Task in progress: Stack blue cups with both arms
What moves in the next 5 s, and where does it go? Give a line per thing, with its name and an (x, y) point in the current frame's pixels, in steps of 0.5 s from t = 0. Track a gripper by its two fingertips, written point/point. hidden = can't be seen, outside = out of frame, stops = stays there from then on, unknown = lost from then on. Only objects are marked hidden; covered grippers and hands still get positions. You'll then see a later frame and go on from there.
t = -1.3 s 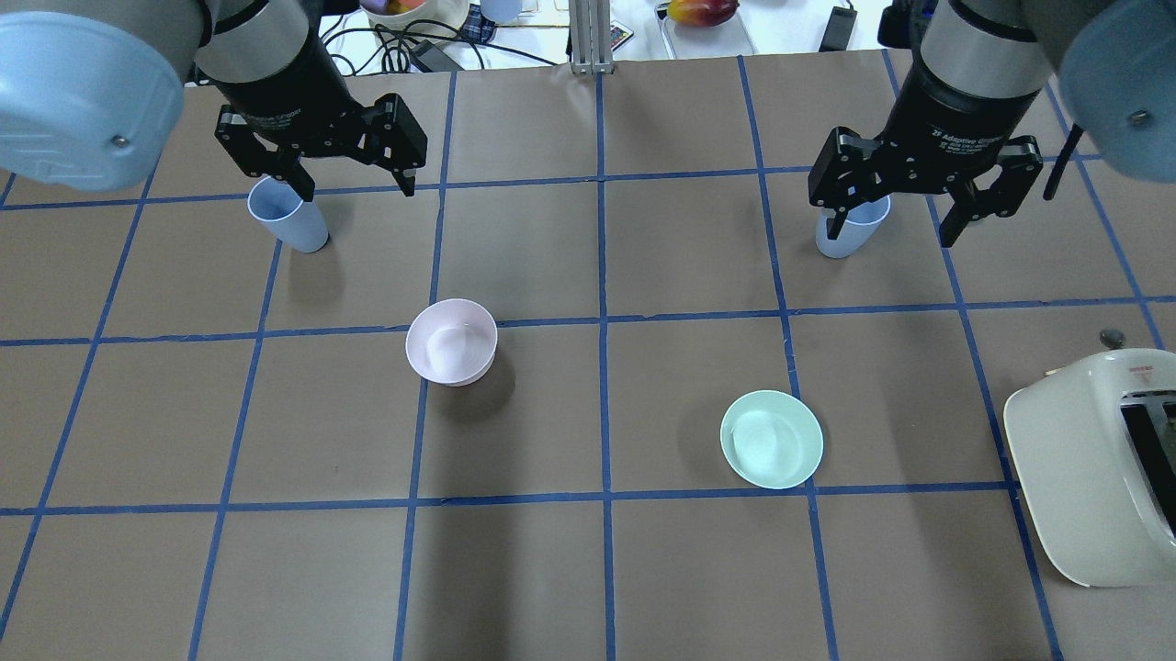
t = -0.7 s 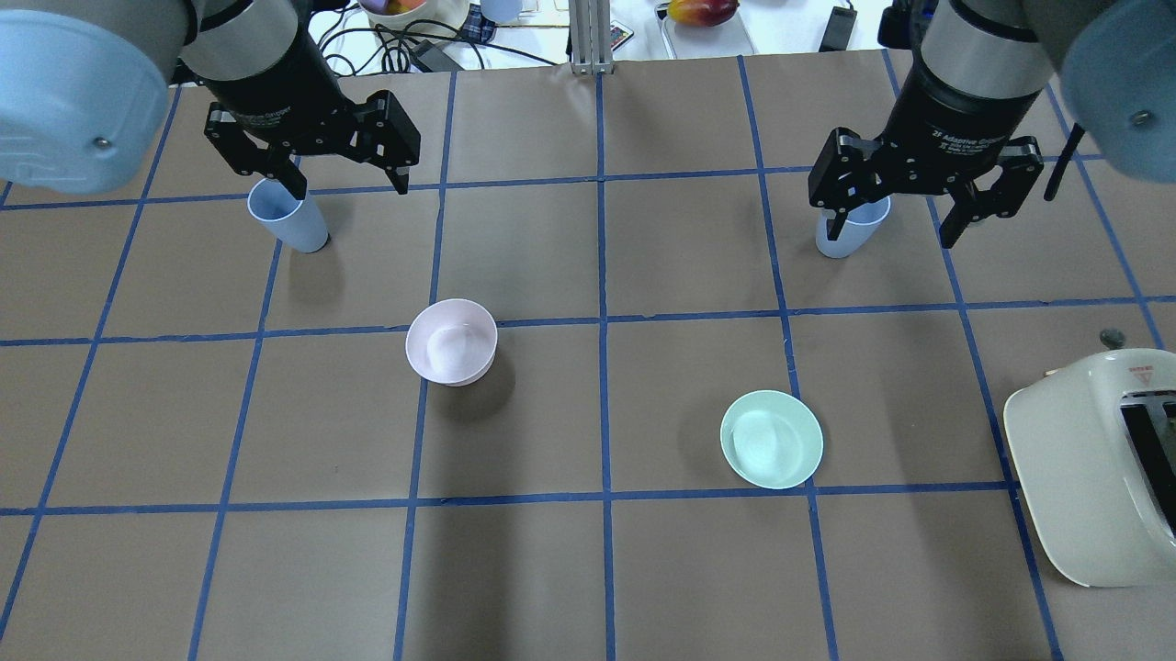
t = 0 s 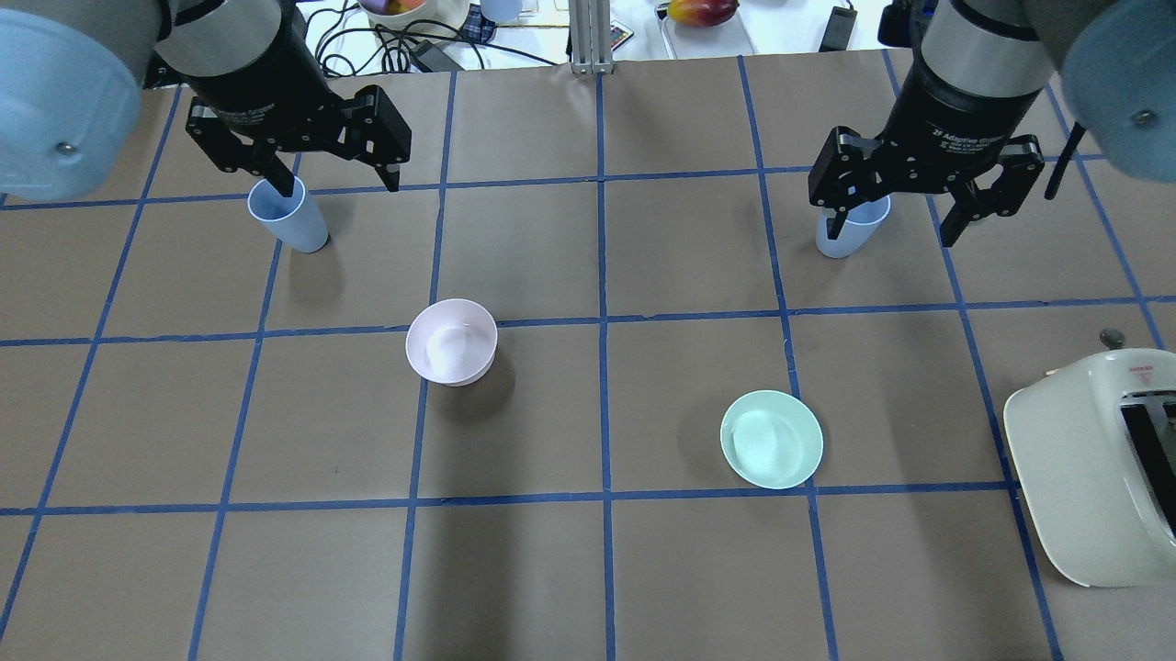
blue cup: (288, 215) (288, 215) (288, 215) (288, 215) (291, 216) (327, 202) (469, 218) (553, 229) (574, 224) (595, 219) (599, 219)
blue cup: (851, 215) (851, 215) (851, 215) (851, 215) (851, 215) (851, 215) (851, 215) (852, 215) (854, 215) (856, 215) (845, 177)
robot's left gripper: (296, 189)/(392, 183) (259, 178)/(346, 169) (271, 184)/(339, 176) (278, 201)/(336, 198) (308, 207)/(321, 207) (336, 190)/(339, 190) (510, 204)/(513, 204) (609, 199)/(612, 199) (613, 211)/(617, 210) (563, 190)/(611, 179) (433, 179)/(519, 169)
robot's right gripper: (834, 232)/(937, 239) (836, 229)/(940, 237) (837, 224)/(940, 232) (871, 177)/(967, 180) (882, 150)/(964, 154) (865, 172)/(937, 174) (854, 207)/(923, 209) (850, 219)/(917, 223) (862, 228)/(896, 230) (881, 222)/(885, 223) (880, 180)/(884, 181)

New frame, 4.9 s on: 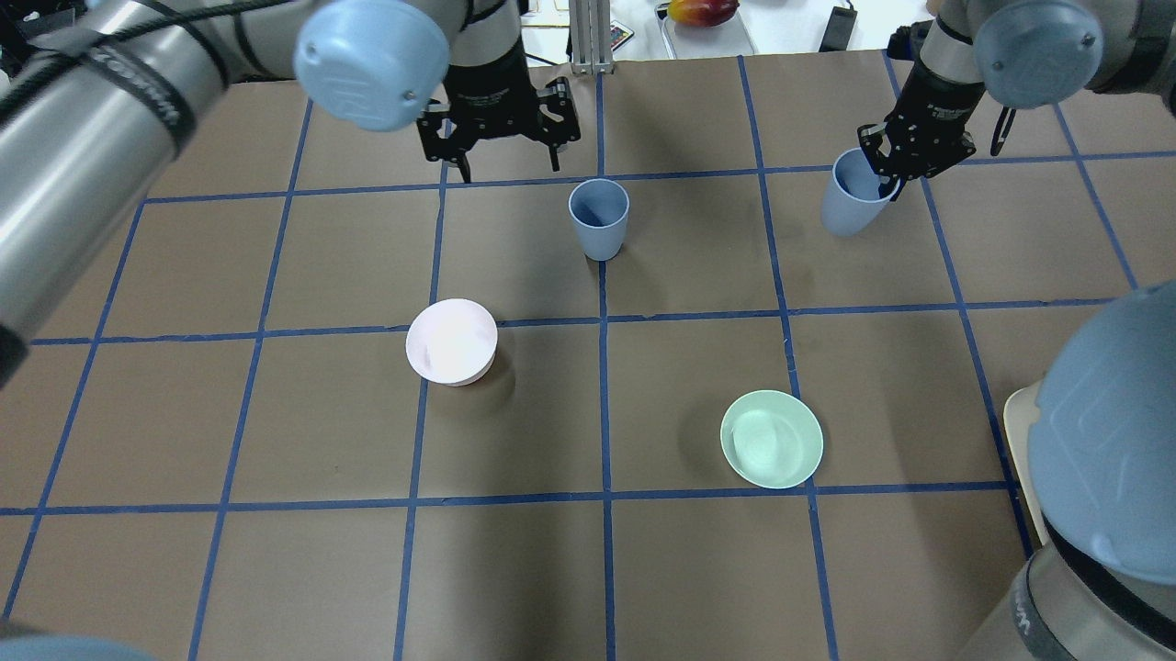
blue cup: (858, 191) (797, 144) (684, 143) (633, 158) (597, 169) (597, 173) (596, 179) (597, 196) stops
robot's left gripper: (469, 176)/(549, 164) (331, 217)/(426, 208) (283, 224)/(374, 220) (276, 218)/(367, 213) stops
robot's right gripper: (884, 195)/(888, 195) (826, 147)/(831, 148) (715, 154)/(719, 155) (640, 173)/(644, 174) (627, 179)/(631, 180) (626, 183)/(629, 185) (625, 186)/(629, 187) (610, 161)/(661, 181) (680, 109)/(757, 123) (806, 117)/(897, 121) (847, 171)/(948, 171)

